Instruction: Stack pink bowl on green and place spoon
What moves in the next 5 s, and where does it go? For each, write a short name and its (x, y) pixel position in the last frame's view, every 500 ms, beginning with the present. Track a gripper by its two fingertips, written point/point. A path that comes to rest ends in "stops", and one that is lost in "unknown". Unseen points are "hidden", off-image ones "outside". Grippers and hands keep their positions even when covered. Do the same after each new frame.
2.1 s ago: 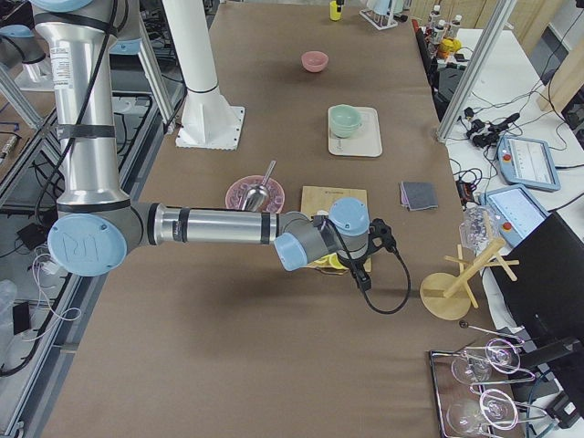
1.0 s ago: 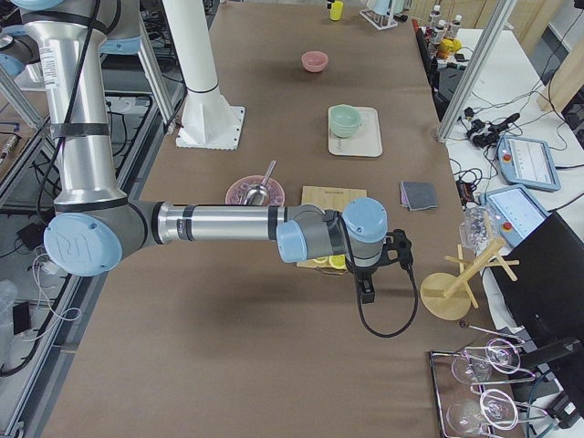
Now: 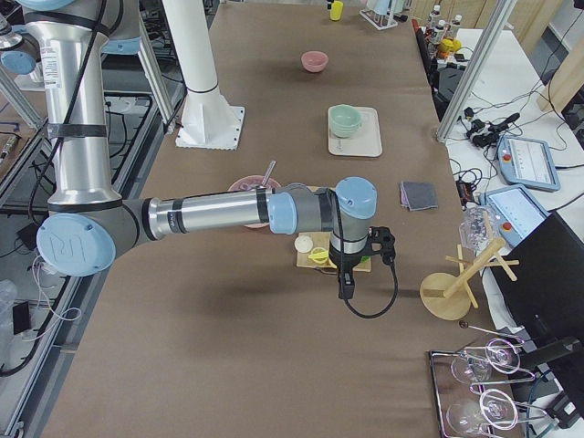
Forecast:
small pink bowl: (315, 61) (315, 61) (315, 61) (315, 62) (315, 62) (318, 64) (329, 70) (336, 83) (342, 96) (346, 103) (346, 105)
robot's left gripper: (328, 5)/(325, 11) (328, 5)/(326, 11) (328, 19)/(326, 25) (319, 43)/(318, 49) (312, 55)/(312, 58) (313, 59)/(313, 59) (325, 64)/(325, 64) (330, 75)/(330, 75) (335, 92)/(335, 92) (338, 99)/(338, 99) (338, 100)/(339, 100)
robot's right gripper: (339, 265)/(343, 296) (339, 252)/(343, 283) (339, 231)/(340, 261) (339, 210)/(340, 236) (341, 201)/(343, 226) (342, 199)/(345, 225) (346, 196)/(349, 219) (346, 208)/(346, 229) (341, 210)/(337, 231) stops

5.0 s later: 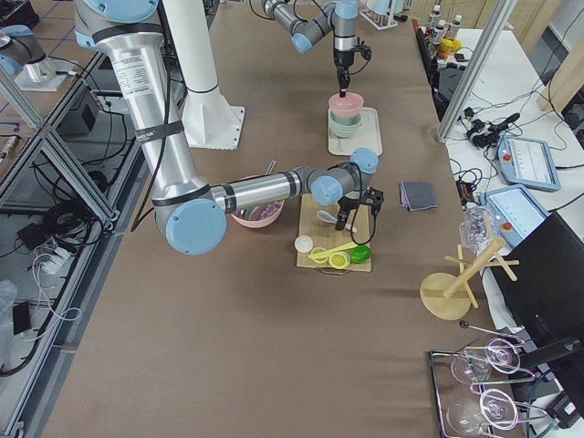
white spoon: (335, 220) (337, 215) (349, 193) (357, 166) (355, 145) (352, 124) hidden (351, 120) stops
robot's left gripper: (339, 100)/(339, 100) (338, 100)/(338, 101) (339, 101)/(340, 102) (333, 90)/(334, 96) (326, 63)/(325, 68) (326, 61)/(325, 66) (327, 62)/(326, 67) (330, 57)/(329, 63) (327, 31)/(321, 39) (324, 19)/(319, 27) (325, 17)/(321, 23)
robot's right gripper: (342, 213)/(338, 230) (340, 220)/(338, 225) (350, 203)/(350, 204) (371, 152)/(370, 153) (366, 115)/(365, 117) (360, 109)/(358, 113) (361, 118)/(353, 136) (368, 168)/(365, 190) (360, 237)/(365, 262) (364, 268)/(374, 295) (368, 260)/(379, 288)

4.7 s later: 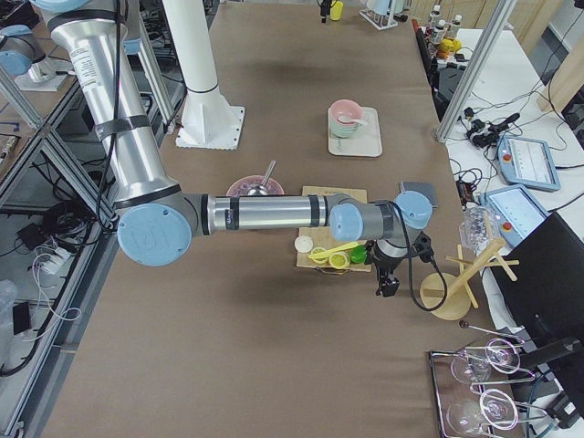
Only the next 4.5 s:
robot's left gripper: (324, 17)/(320, 25) (326, 17)/(323, 24) (330, 16)/(327, 23) (331, 16)/(328, 23) (333, 9)/(332, 16) (331, 1)/(329, 9) outside/(328, 5) stops
robot's right gripper: (368, 266)/(379, 293) (368, 258)/(379, 286) (357, 269)/(366, 298) (346, 276)/(352, 306) (342, 274)/(349, 304) stops

